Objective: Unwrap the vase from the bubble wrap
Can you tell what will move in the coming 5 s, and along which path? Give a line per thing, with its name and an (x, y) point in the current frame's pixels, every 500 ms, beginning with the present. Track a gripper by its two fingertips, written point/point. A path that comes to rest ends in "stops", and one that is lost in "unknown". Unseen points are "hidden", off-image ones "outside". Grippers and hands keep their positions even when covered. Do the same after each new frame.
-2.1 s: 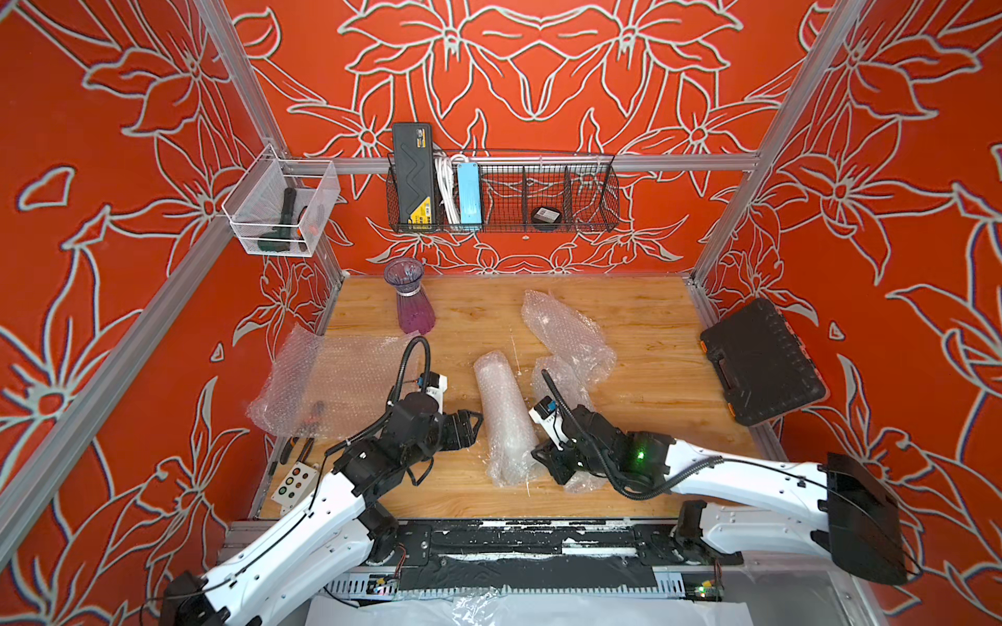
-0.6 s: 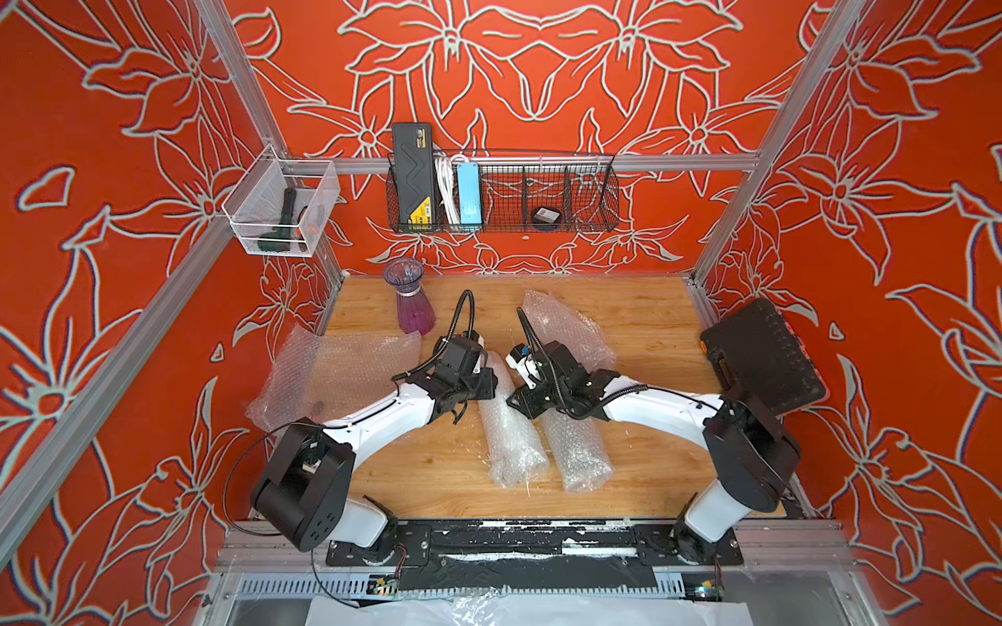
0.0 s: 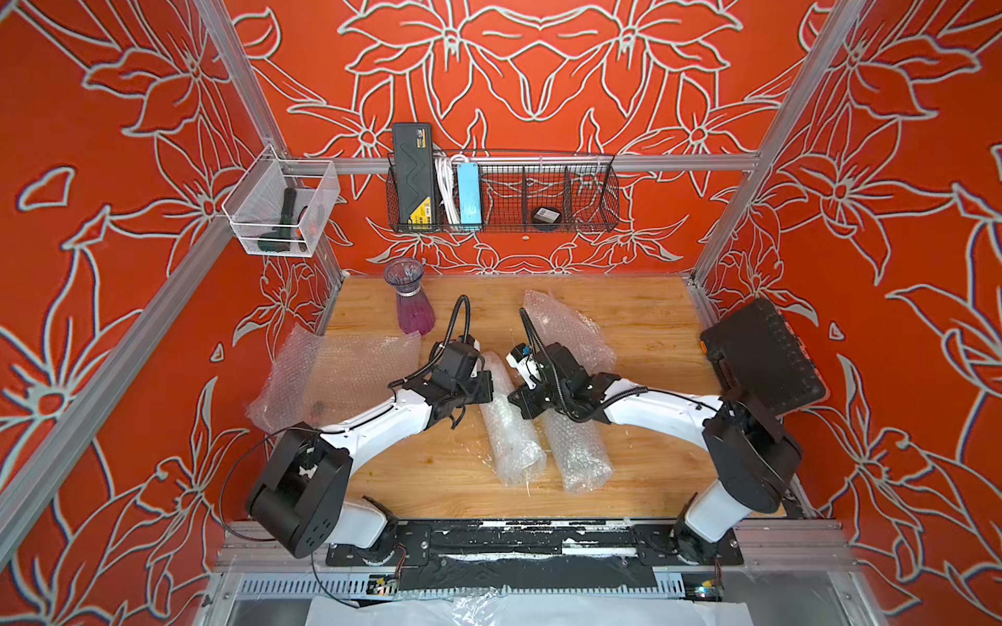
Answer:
white ribbed vase: (509, 415) (509, 415) (510, 415) (512, 412) (513, 409) (515, 407) (514, 408) (513, 408) (503, 401) stops
bubble wrap sheet: (510, 418) (508, 418) (506, 419) (499, 419) (490, 424) (480, 429) (477, 431) (474, 434) (478, 438) (498, 439) (517, 441)
clear glass vase: (573, 426) (573, 426) (573, 426) (573, 426) (573, 426) (573, 426) (573, 426) (573, 425) (574, 406) (571, 385) (571, 385)
bubble wrap sheet: (573, 424) (573, 424) (573, 424) (573, 424) (573, 424) (573, 424) (573, 424) (573, 423) (574, 405) (571, 384) (571, 384)
left gripper: (492, 382)/(490, 396) (479, 385)/(478, 398) (464, 388)/(463, 400) (449, 382)/(449, 393) (463, 368)/(460, 384) (477, 355)/(471, 376) (500, 353)/(496, 372) (510, 355)/(508, 372) (479, 375)/(478, 392) (470, 397)/(470, 416) (491, 393)/(484, 416)
right gripper: (509, 398)/(523, 412) (515, 400)/(529, 415) (522, 402)/(536, 419) (518, 405)/(535, 426) (528, 421)/(548, 444) (538, 437)/(561, 462) (537, 454)/(560, 481) (530, 462)/(550, 488) (535, 432)/(551, 453) (530, 392)/(545, 413) (535, 390)/(557, 412)

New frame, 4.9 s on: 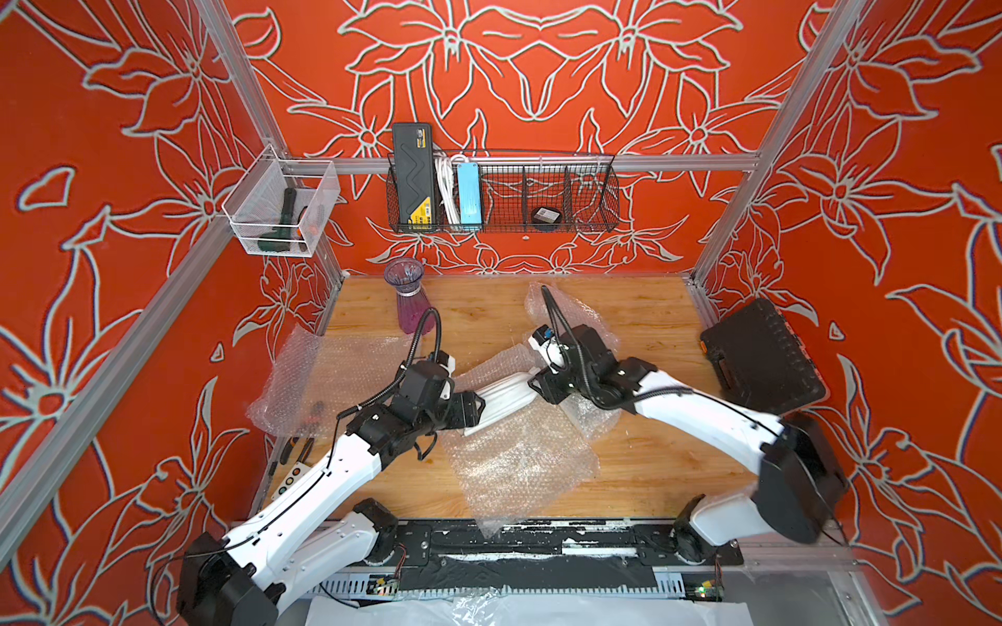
white ribbed vase: (499, 401) (496, 407) (496, 407) (496, 407) (495, 412) (492, 404) (487, 360) (479, 316) (473, 286) (476, 296) (474, 299)
left gripper: (484, 399)/(478, 423) (521, 368)/(512, 390) (548, 394)/(534, 416) (553, 398)/(539, 415) (542, 399)/(528, 415) (537, 383)/(523, 399) (514, 332)/(492, 326) (493, 294)/(467, 291) (488, 269)/(458, 265) (491, 278)/(461, 275) (494, 276)/(458, 274)
right gripper: (529, 382)/(549, 402) (561, 423)/(586, 449) (578, 441)/(606, 473) (579, 441)/(607, 474) (582, 440)/(611, 473) (581, 440)/(609, 473) (578, 434)/(606, 465) (568, 427)/(596, 457) (551, 416)/(578, 442) (541, 406)/(568, 431) (548, 396)/(575, 423)

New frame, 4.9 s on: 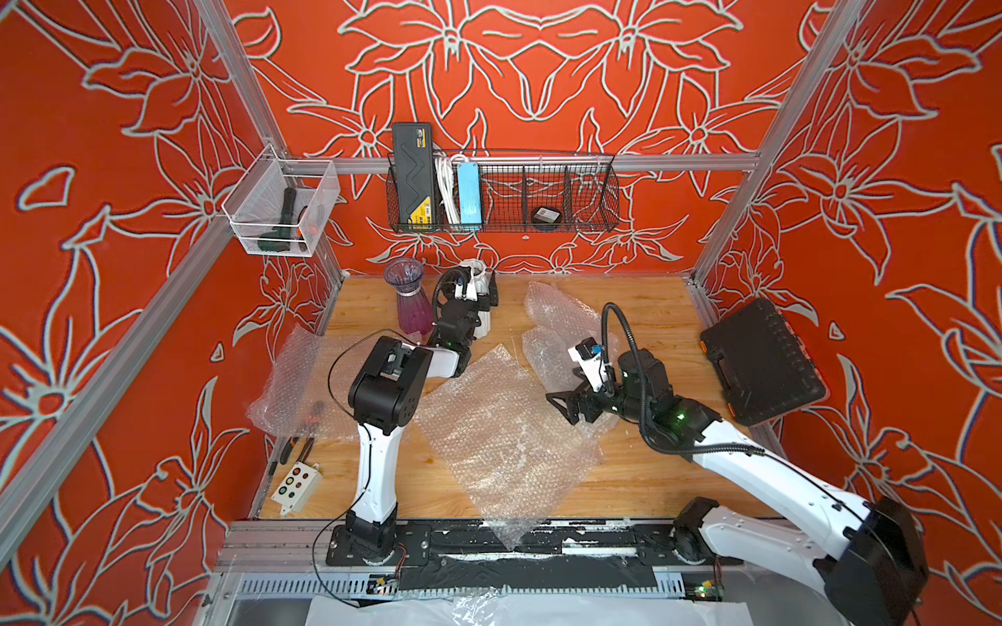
bubble wrap sheet: (506, 443) (506, 443) (506, 443) (506, 443) (506, 443) (506, 443) (506, 443) (506, 448) (501, 463) (455, 400) (397, 368)
left gripper: (495, 275)/(459, 274) (491, 278)/(455, 276) (485, 288)/(449, 287) (478, 305)/(442, 303) (478, 345)/(452, 354) (495, 388)/(491, 411) (495, 383)/(488, 399) (492, 393)/(487, 404) (485, 402)/(481, 415) (432, 343)/(428, 354) (376, 316)/(372, 327)
right gripper: (546, 396)/(573, 423) (554, 394)/(582, 424) (558, 393)/(586, 424) (559, 394)/(587, 424) (562, 402)/(591, 431) (567, 408)/(596, 439) (570, 415)/(600, 448) (571, 412)/(601, 446) (579, 415)/(609, 449) stops

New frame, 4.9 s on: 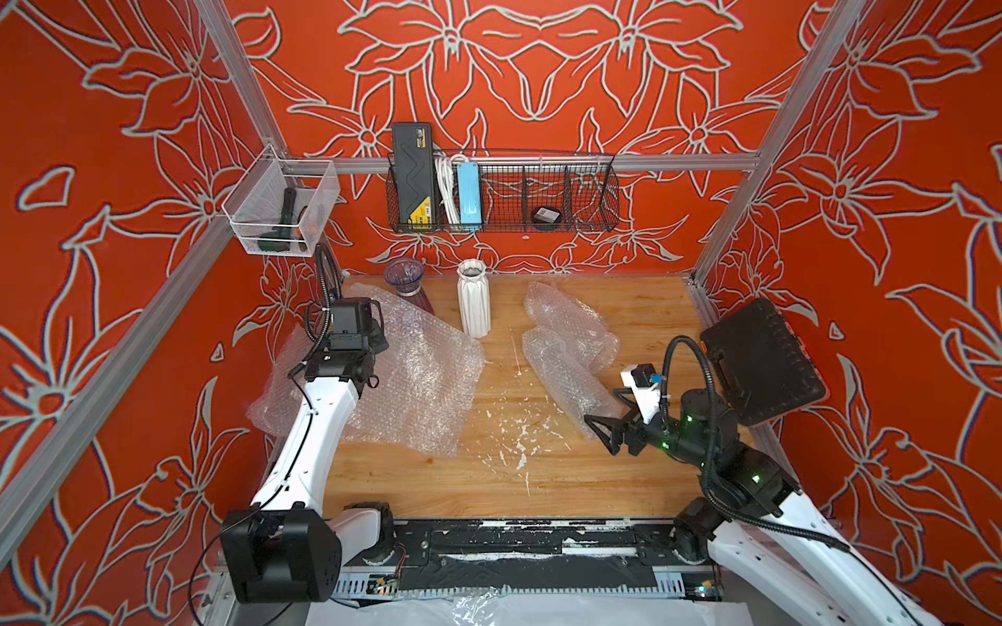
bubble wrap sheet: (406, 368) (367, 370) (376, 382) stops
clear glass vase: (570, 383) (570, 383) (570, 383) (570, 383) (569, 383) (567, 382) (565, 388) (561, 404) (547, 407) (552, 412) (553, 413)
bubble wrap sheet: (570, 382) (570, 382) (570, 382) (570, 382) (569, 381) (567, 380) (565, 386) (561, 403) (547, 407) (552, 412) (553, 413)
left gripper: (380, 318)/(377, 329) (359, 308)/(353, 318) (396, 328)/(380, 334) (482, 375)/(467, 395) (533, 405)/(517, 435) (531, 411)/(511, 443) (529, 413)/(510, 445) (520, 418)/(504, 450) (516, 424)/(498, 455) (524, 427)/(507, 455) (555, 442)/(536, 469)
right gripper: (584, 416)/(614, 454) (586, 418)/(616, 455) (591, 412)/(618, 448) (591, 401)/(611, 429) (588, 399)/(604, 421) (588, 410)/(603, 429) (597, 415)/(613, 441) (580, 438)/(603, 467) (550, 453)/(575, 481) (551, 456)/(581, 487) (570, 461)/(595, 491)

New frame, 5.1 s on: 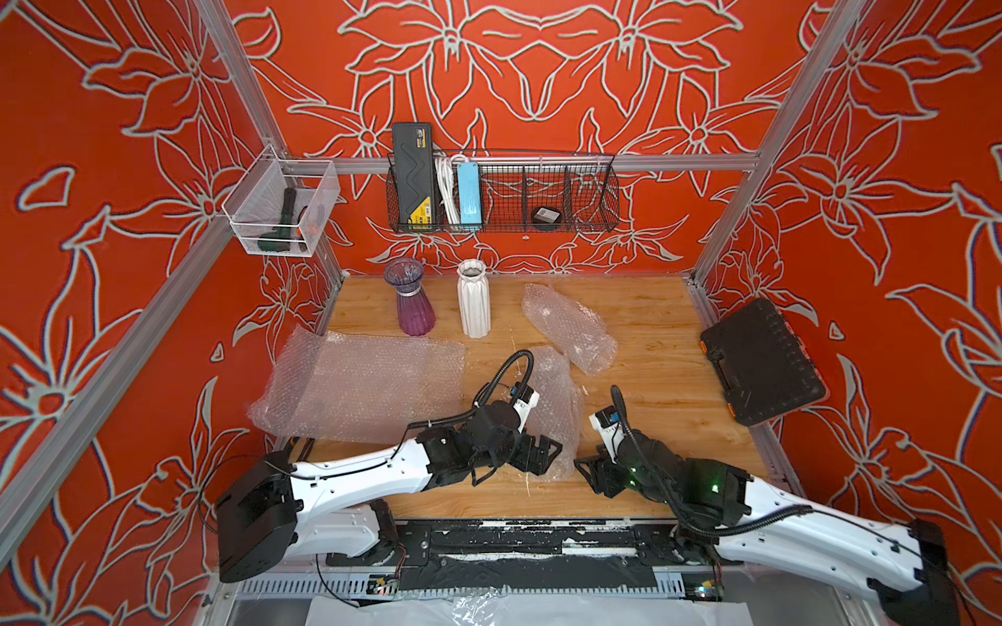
clear glass vase: (553, 413) (553, 413) (551, 413) (548, 413) (546, 413) (548, 415) (551, 417) (551, 422) (548, 433) stops
bubble wrap sheet: (553, 413) (553, 413) (552, 413) (552, 413) (551, 413) (551, 415) (553, 417) (554, 422) (551, 433) stops
left gripper: (562, 446)/(543, 473) (561, 449)/(543, 474) (546, 450)/(533, 473) (532, 450)/(522, 471) (517, 451)/(510, 469) (536, 415)/(527, 437) (552, 398)/(541, 422) (556, 411)/(545, 433) (554, 424)/(540, 446) stops
right gripper: (575, 462)/(598, 491) (567, 462)/(592, 491) (576, 458)/(598, 489) (586, 455)/(605, 487) (595, 452)/(611, 485) (586, 432)/(603, 463) (578, 414)/(595, 443) (572, 408)/(588, 434) (568, 412)/(583, 434) (567, 410)/(581, 429) (573, 404)/(583, 424)

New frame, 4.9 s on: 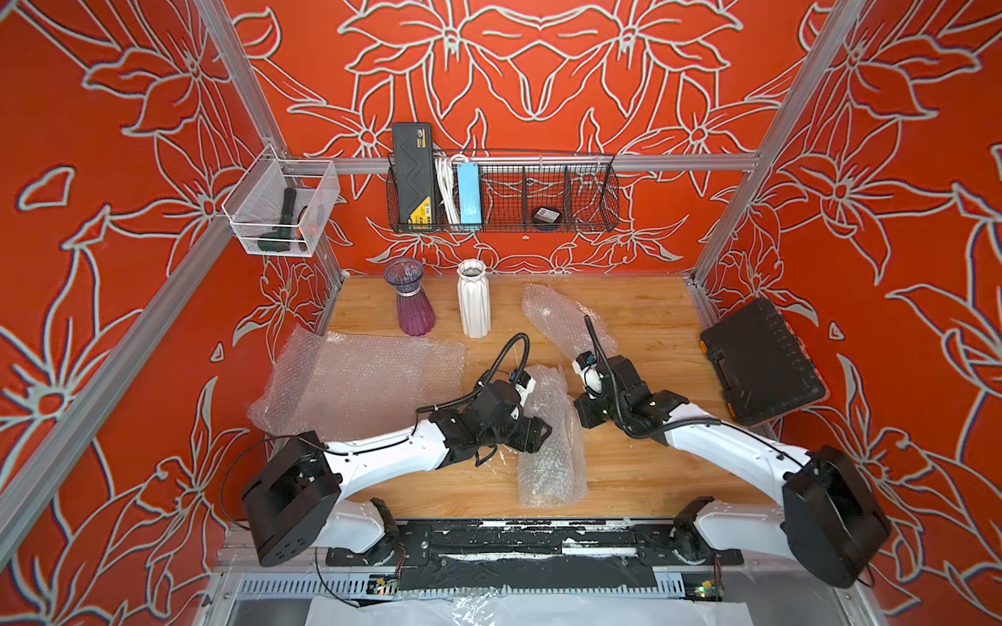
clear glass vase: (546, 437) (546, 437) (546, 437) (546, 431) (544, 420) (554, 422) (562, 424) (562, 424) (565, 423) (557, 421) (555, 405)
left gripper: (551, 427)/(537, 451) (550, 409)/(538, 432) (546, 401)/(536, 422) (535, 398)/(528, 418) (519, 394)/(516, 411) (551, 400)/(539, 423) (584, 407)/(570, 431) (592, 391)/(582, 416) (596, 393)/(579, 410) (592, 393)/(573, 408) (580, 382)/(562, 404)
right gripper: (575, 404)/(584, 424) (566, 403)/(578, 423) (566, 402)/(580, 423) (573, 401)/(585, 422) (581, 400)/(589, 422) (588, 402)/(601, 428) (592, 410)/(609, 439) (593, 413)/(612, 448) (609, 415)/(625, 452) (612, 416)/(628, 455) (605, 416)/(620, 452)

